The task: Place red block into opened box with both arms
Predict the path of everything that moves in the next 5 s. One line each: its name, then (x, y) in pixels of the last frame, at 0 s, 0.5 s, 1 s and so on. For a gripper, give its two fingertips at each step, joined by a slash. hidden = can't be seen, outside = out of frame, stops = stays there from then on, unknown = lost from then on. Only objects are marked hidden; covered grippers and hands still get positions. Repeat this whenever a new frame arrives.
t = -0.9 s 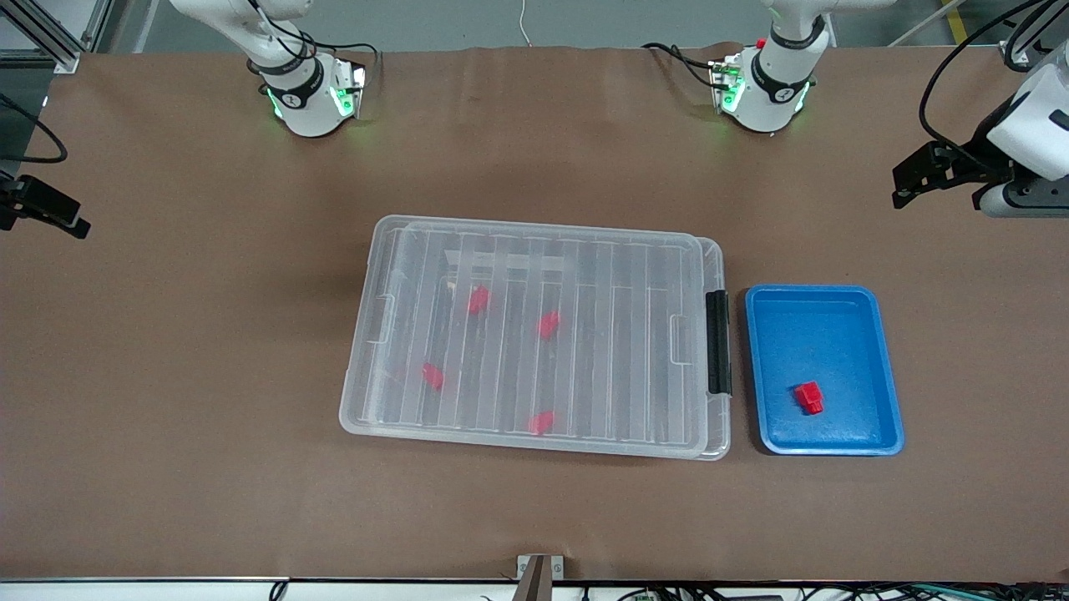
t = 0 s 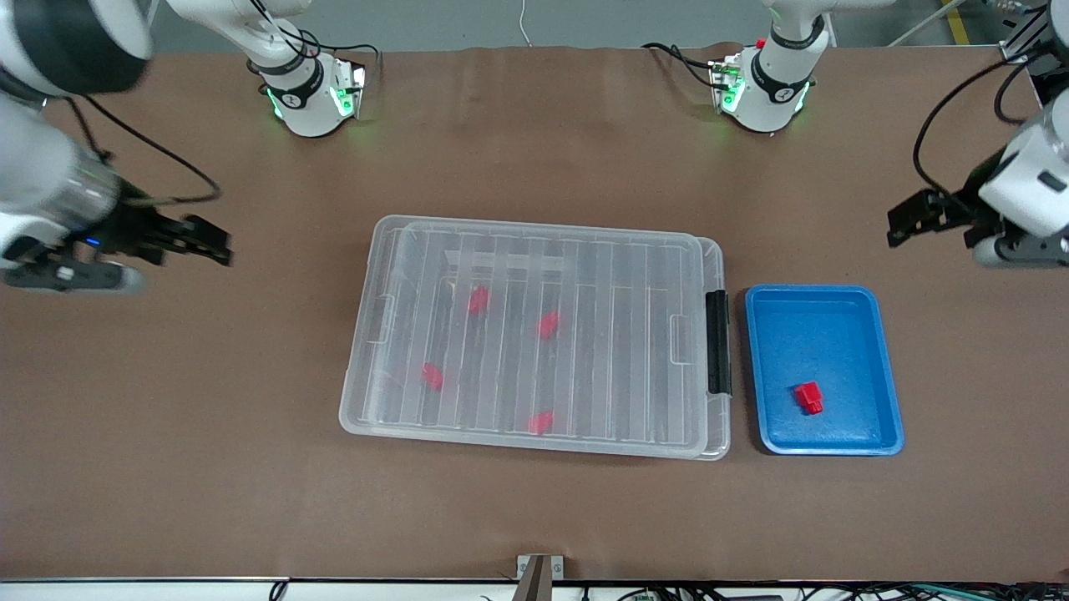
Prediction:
clear plastic lid: (531, 336) (528, 336) (525, 336) (520, 335) (492, 334) (441, 329) (416, 329) (400, 328) stops
red block: (808, 397) (808, 397) (808, 397) (808, 397) (809, 398) (816, 403) (764, 371) hidden hidden hidden hidden
robot's left gripper: (893, 240)/(964, 241) (871, 340)/(930, 336) (838, 386)/(885, 372) (802, 409)/(839, 389) (793, 403)/(814, 393) (805, 408)/(820, 401) (758, 366)/(777, 361) (669, 336)/(688, 332) (634, 336)/(652, 333) (622, 336)/(639, 334) (612, 339)/(638, 336)
robot's right gripper: (160, 257)/(222, 257) (324, 316)/(378, 313) (339, 320)/(390, 315) (320, 322)/(372, 318) (277, 321)/(330, 318) (220, 315)/(273, 315) (203, 314)/(257, 315) (178, 317)/(234, 316) (132, 322)/(197, 323) (21, 232)/(88, 242) (30, 225)/(95, 235)

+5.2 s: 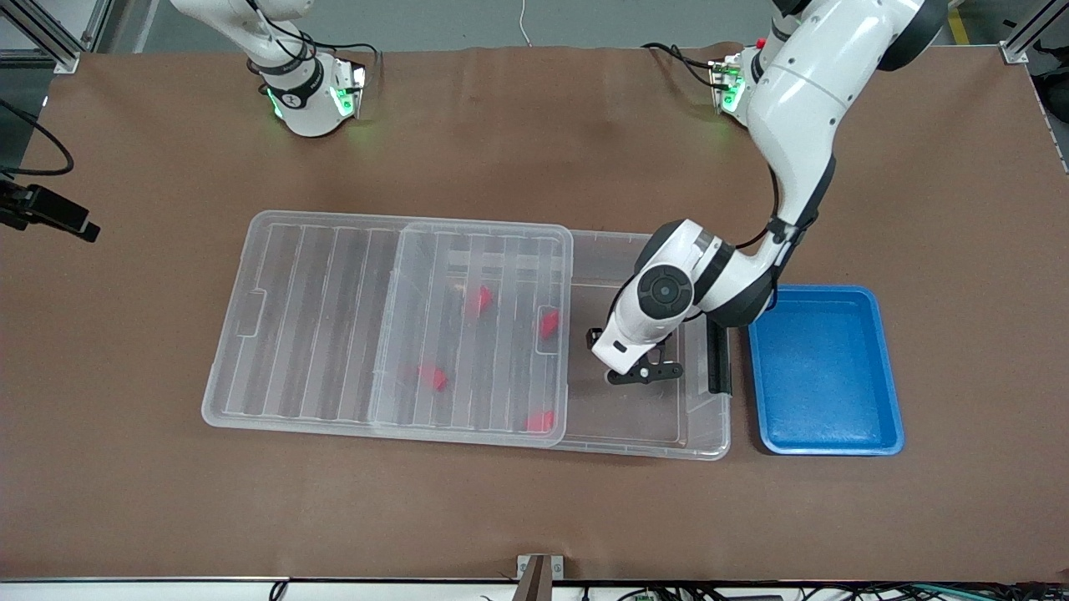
clear plastic lid: (398, 327) (398, 327) (400, 327) (402, 327) (424, 328) (467, 331) (504, 332) (513, 332) stops
robot's left gripper: (600, 345)/(641, 341) (652, 331)/(709, 325) (823, 298)/(894, 287) (896, 239)/(975, 235) (893, 189)/(968, 186) (889, 184)/(964, 181) (889, 184)/(964, 182) (881, 204)/(953, 202) (871, 211)/(942, 210) (880, 213)/(953, 212) (878, 214)/(951, 213)
robot's right gripper: (30, 224)/(95, 235) (35, 237)/(91, 238) (139, 308)/(145, 307) (206, 324)/(206, 324) (247, 325)/(247, 325) (291, 323)/(291, 323) (329, 326)/(329, 326) (342, 330)/(345, 329) (191, 317)/(232, 316) (28, 207)/(96, 216) (6, 207)/(75, 219)

